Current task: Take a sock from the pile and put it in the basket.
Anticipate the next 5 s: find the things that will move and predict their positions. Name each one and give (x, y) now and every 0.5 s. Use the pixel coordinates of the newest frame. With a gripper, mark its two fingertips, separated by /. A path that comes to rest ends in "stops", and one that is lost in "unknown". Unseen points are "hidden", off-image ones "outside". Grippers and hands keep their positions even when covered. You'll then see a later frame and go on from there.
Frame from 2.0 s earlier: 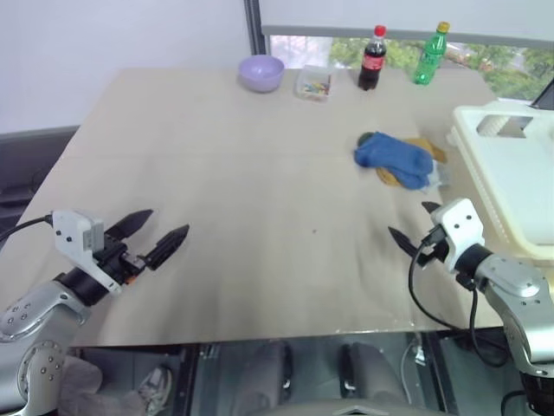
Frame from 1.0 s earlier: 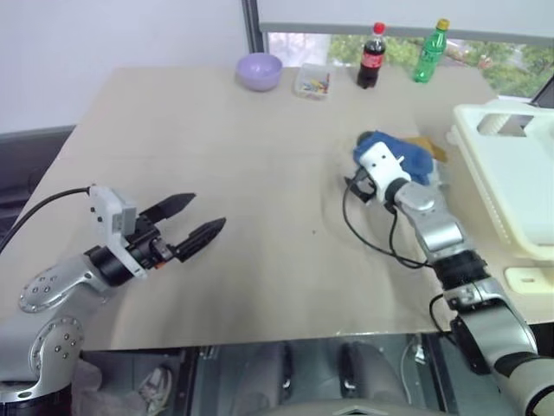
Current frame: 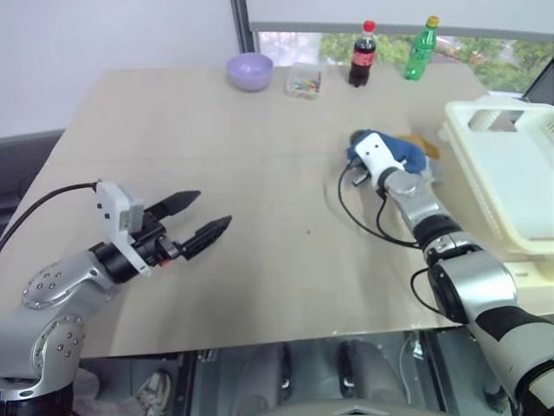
blue sock: (385, 152) (385, 152) (384, 152) (385, 152) (385, 152) (387, 152) (385, 152) (383, 153) (354, 174) (327, 220) (327, 220)
left gripper: (201, 192)/(232, 216) (202, 192)/(233, 216) (203, 192)/(234, 217) (202, 193)/(235, 216) (200, 195)/(233, 217) (198, 197)/(231, 218) (204, 196)/(237, 218) (203, 198)/(236, 221) (201, 197)/(234, 219) (227, 209)/(255, 231) (232, 215)/(250, 228)
right gripper: (357, 158)/(380, 149) (357, 156)/(375, 149) (357, 155)/(370, 149) (354, 158)/(365, 153) (356, 157)/(369, 152) (358, 158)/(373, 153) (364, 167)/(383, 159) (366, 164)/(374, 160) (348, 179)/(354, 176) (315, 250)/(331, 224) (333, 247)/(352, 216)

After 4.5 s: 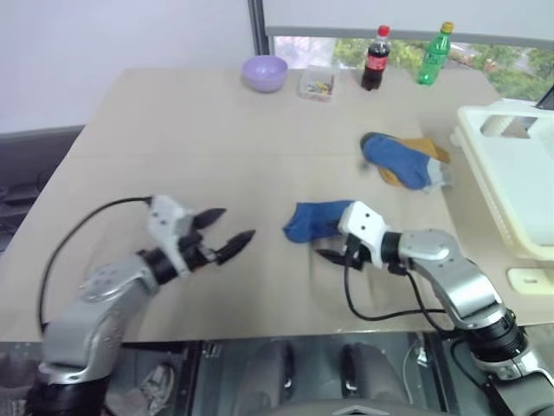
blue sock: (327, 220) (327, 220) (327, 219) (330, 219) (327, 218) (276, 207) (223, 215) (254, 244) (269, 241) (292, 244) (294, 246)
left gripper: (227, 209)/(255, 231) (232, 215)/(250, 228) (238, 220)/(244, 226) (259, 212)/(272, 225) (277, 213)/(289, 225) (249, 201)/(252, 205) (225, 194)/(229, 204) (250, 225)/(258, 240) (240, 239)/(248, 249) (266, 245)/(270, 249) (268, 240)/(278, 252)
right gripper: (315, 250)/(331, 224) (333, 247)/(352, 216) (351, 243)/(373, 208) (356, 241)/(379, 205) (357, 242)/(381, 207) (355, 243)/(380, 209) (348, 249)/(371, 216) (326, 251)/(344, 224) (313, 245)/(322, 230) (339, 249)/(341, 245) (335, 256)/(350, 233)

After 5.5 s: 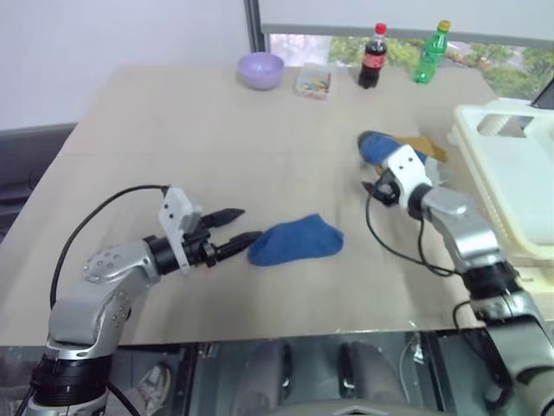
blue sock: (395, 159) (391, 159) (387, 159) (351, 165) (352, 165) (339, 165) (312, 177) (305, 186) (298, 194) (295, 211) (293, 235)
light gray sock: (408, 166) (404, 165) (400, 164) (370, 164) (370, 164) (365, 165) (365, 167) (367, 168) stops
mustard sock with green toe: (403, 151) (399, 150) (395, 148) (379, 146) (379, 146) (377, 147) (379, 148) (382, 149) stops
left gripper: (245, 211)/(263, 232) (243, 215)/(265, 236) (237, 214)/(260, 236) (238, 208)/(259, 228) (236, 211)/(257, 230) (235, 211)/(256, 230) (238, 207)/(256, 221) (250, 200)/(260, 209) (262, 193)/(264, 197) (247, 218)/(249, 222) (246, 250)/(248, 254)
right gripper: (362, 182)/(384, 166) (363, 159)/(382, 150) (364, 159)/(374, 154) (334, 165)/(341, 160) (325, 172)/(344, 159) (319, 165)/(326, 160) (303, 177)/(308, 174) (311, 185)/(315, 182) (319, 193)/(323, 190) (325, 204)/(327, 200) (325, 223)/(328, 219)

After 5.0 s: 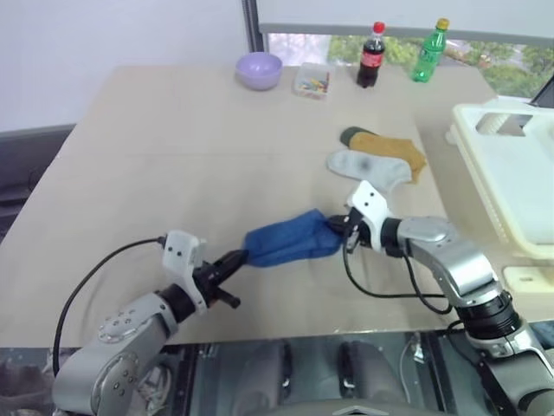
blue sock: (294, 243) (294, 243) (295, 242) (304, 239) (314, 236) (320, 234) (325, 232) (323, 233) (323, 235) (319, 236) (347, 210)
blue sock: (293, 235) (295, 237) (296, 238) (303, 235) (311, 231) (318, 230) (325, 229) (322, 231) (322, 233) (318, 235) (346, 208)
left gripper: (246, 250)/(248, 254) (244, 245)/(255, 252) (226, 237)/(249, 252) (255, 236)/(274, 256) (287, 228)/(304, 253) (307, 227)/(325, 249) (327, 227)/(345, 245) (311, 227)/(324, 254) (295, 230)/(309, 260) (284, 228)/(300, 258) (288, 217)/(303, 246)
right gripper: (325, 223)/(328, 219) (323, 229)/(329, 217) (331, 221)/(332, 217) (318, 231)/(319, 227) (314, 240)/(316, 236) (325, 244)/(328, 239) (336, 247)/(341, 242) (333, 226)/(344, 210) (321, 241)/(334, 223) (318, 245)/(331, 231) (344, 216)/(350, 210)

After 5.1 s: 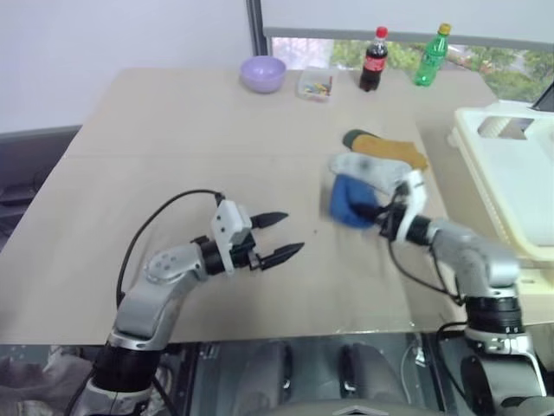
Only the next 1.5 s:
blue sock: (354, 203) (504, 114) (510, 144) (511, 147)
blue sock: (353, 201) (503, 112) (509, 142) (511, 145)
left gripper: (289, 214)/(305, 244) (318, 177)/(338, 205) (317, 180)/(336, 210) (261, 200)/(283, 223)
right gripper: (351, 209)/(355, 205) (506, 121)/(512, 114) (506, 151)/(512, 134) (436, 191)/(455, 166)

